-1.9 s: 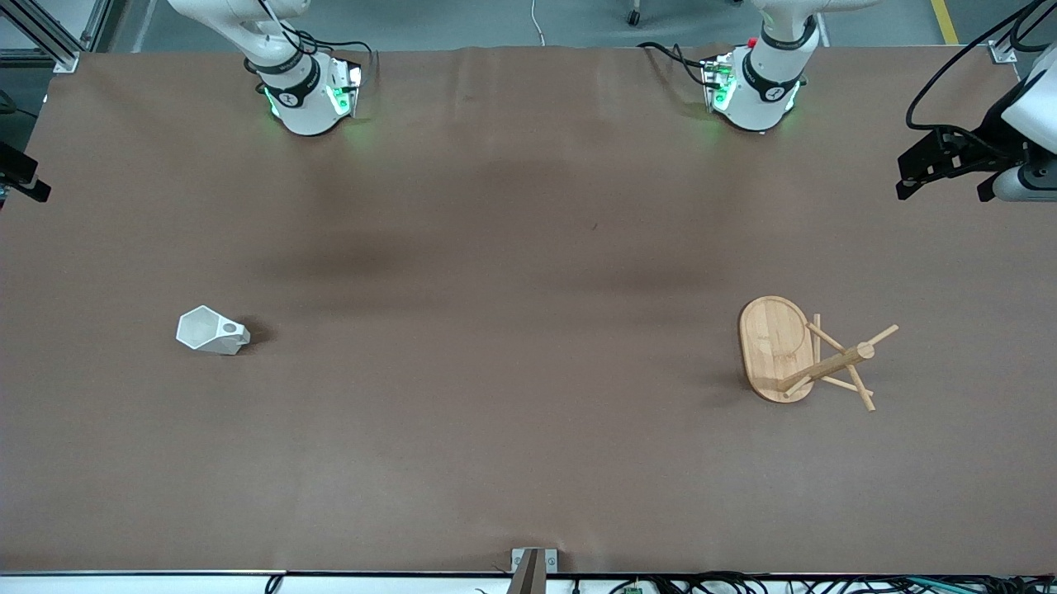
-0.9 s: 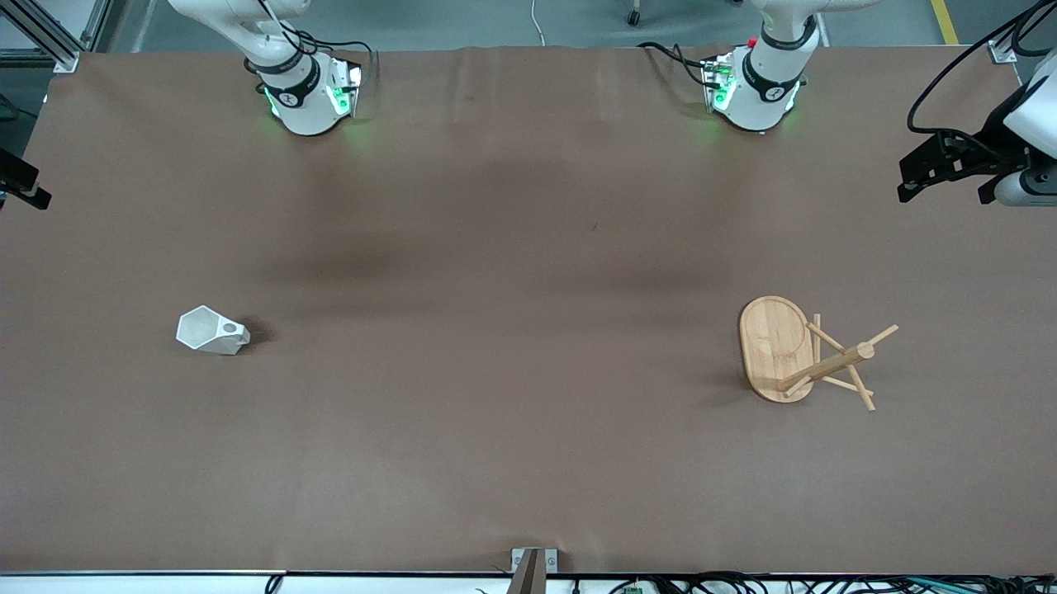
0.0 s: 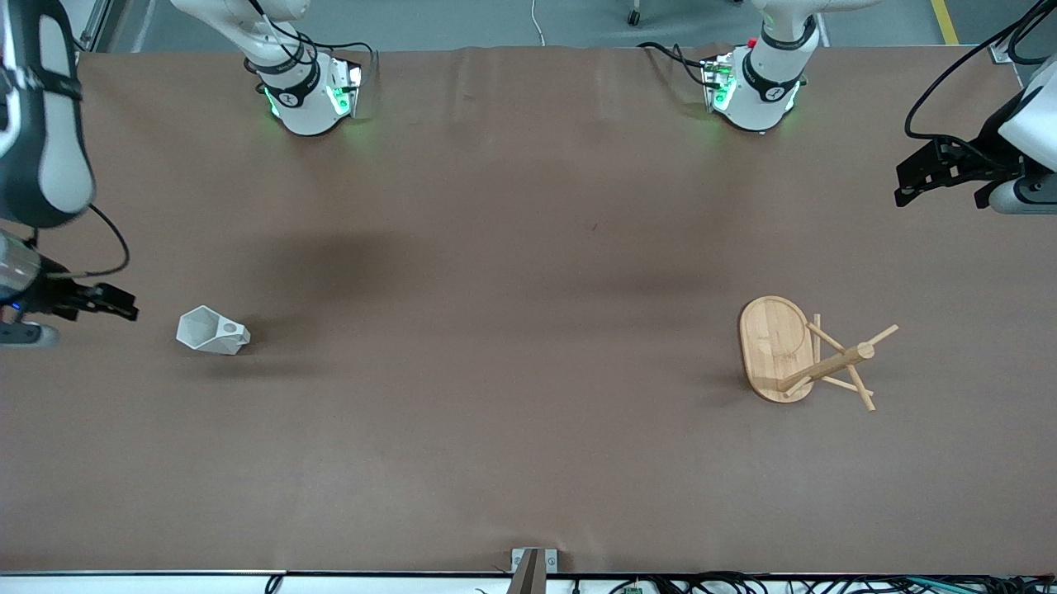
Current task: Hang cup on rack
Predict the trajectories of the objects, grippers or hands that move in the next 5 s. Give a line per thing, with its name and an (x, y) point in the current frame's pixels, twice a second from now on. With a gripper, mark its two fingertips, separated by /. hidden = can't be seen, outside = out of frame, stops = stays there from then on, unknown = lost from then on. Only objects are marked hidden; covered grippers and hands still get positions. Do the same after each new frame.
white faceted cup: (211, 330) (211, 330) (211, 330) (210, 330) (204, 334) (275, 321) (345, 306) (409, 284) (452, 264) (469, 250) (479, 240)
robot's left gripper: (900, 201)/(974, 202) (900, 201)/(974, 203) (900, 202)/(974, 203) (900, 202)/(974, 203) (900, 203)/(973, 204) (900, 203)/(973, 204) (896, 203)/(970, 205) (778, 208)/(845, 225) (634, 177)/(688, 212) (581, 164)/(621, 211) (520, 170)/(552, 218)
robot's right gripper: (78, 315)/(132, 315) (134, 329)/(179, 329) (166, 331)/(199, 329) (183, 332)/(190, 332) (169, 337)/(171, 337) (216, 329)/(217, 329) (327, 315)/(328, 314) (394, 290)/(395, 289) (441, 274)/(441, 273) (453, 249)/(453, 249) (468, 240)/(468, 239)

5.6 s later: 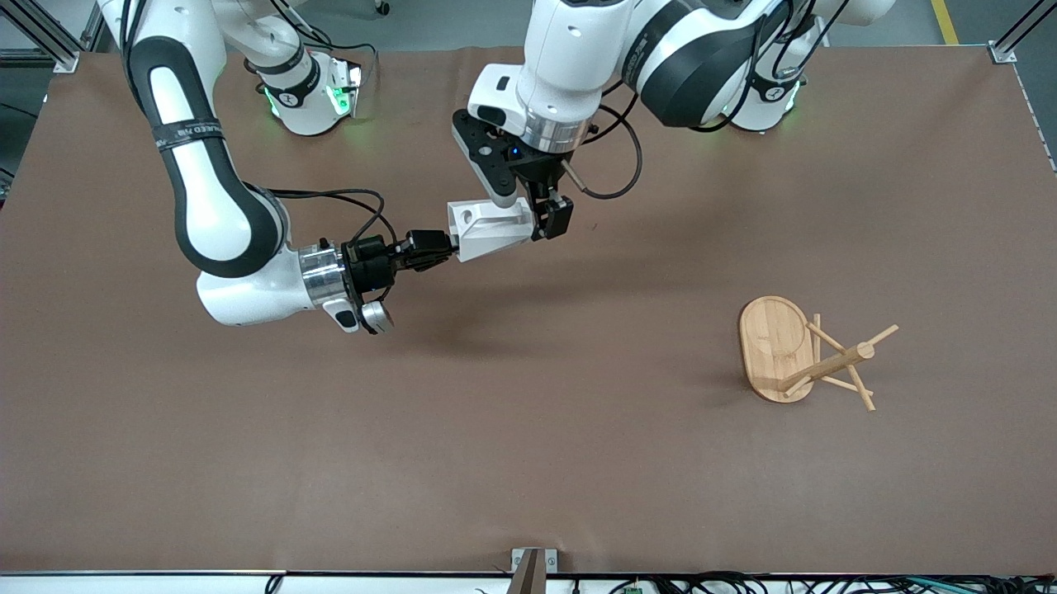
white faceted cup: (491, 229) (491, 229) (491, 229) (494, 236) (533, 269) (599, 316) (668, 339) (715, 353) (724, 344) (734, 327) (742, 324)
robot's left gripper: (506, 188)/(536, 236) (502, 201)/(530, 248) (501, 203)/(524, 243) (506, 208)/(528, 246) (542, 236)/(573, 270) (602, 280)/(643, 310) (647, 308)/(695, 324) (698, 320)/(745, 328) (694, 316)/(738, 320) (715, 296)/(757, 300) (719, 293)/(759, 297)
robot's right gripper: (476, 238)/(476, 237) (477, 237)/(477, 236) (479, 237)/(479, 236) (479, 236)/(480, 231) (414, 266)/(418, 246) (240, 279)/(263, 262) (85, 276)/(134, 263) outside/(28, 215) outside/(55, 193) outside/(58, 193) outside/(63, 200)

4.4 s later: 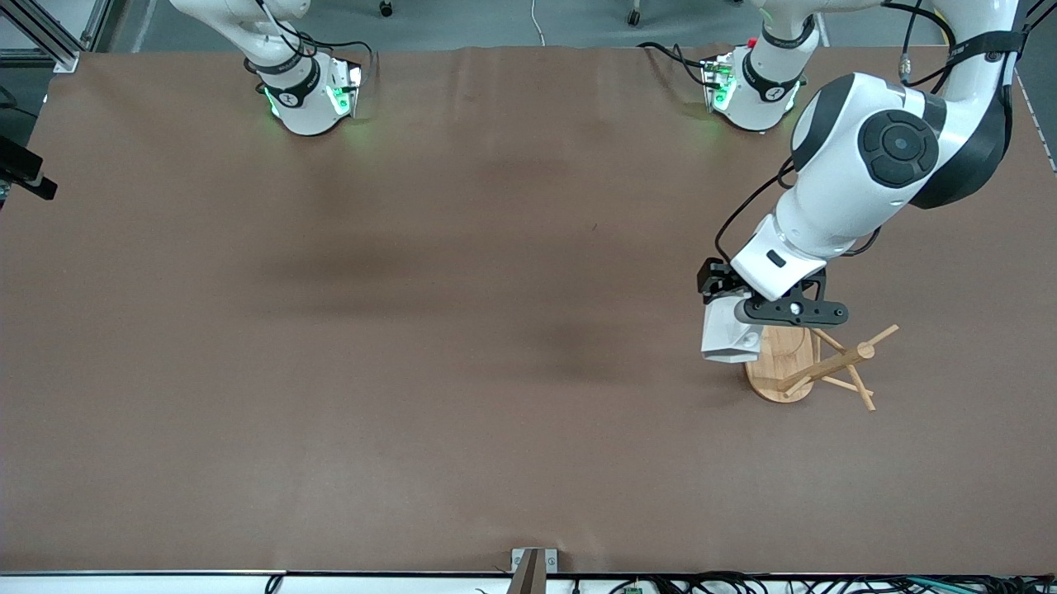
white faceted cup: (732, 328) (738, 324) (754, 324) (768, 325) (770, 325) (783, 327) (799, 332) (805, 352) (811, 368) (809, 359) (809, 358)
robot's left gripper: (709, 298)/(751, 301) (719, 294)/(759, 299) (734, 293)/(774, 299) (752, 295)/(792, 302) (757, 293)/(797, 303) (770, 295)/(809, 306) (787, 299)/(826, 310) (791, 307)/(829, 319) (793, 312)/(845, 328) (825, 288)/(886, 296) (886, 233)/(959, 237)

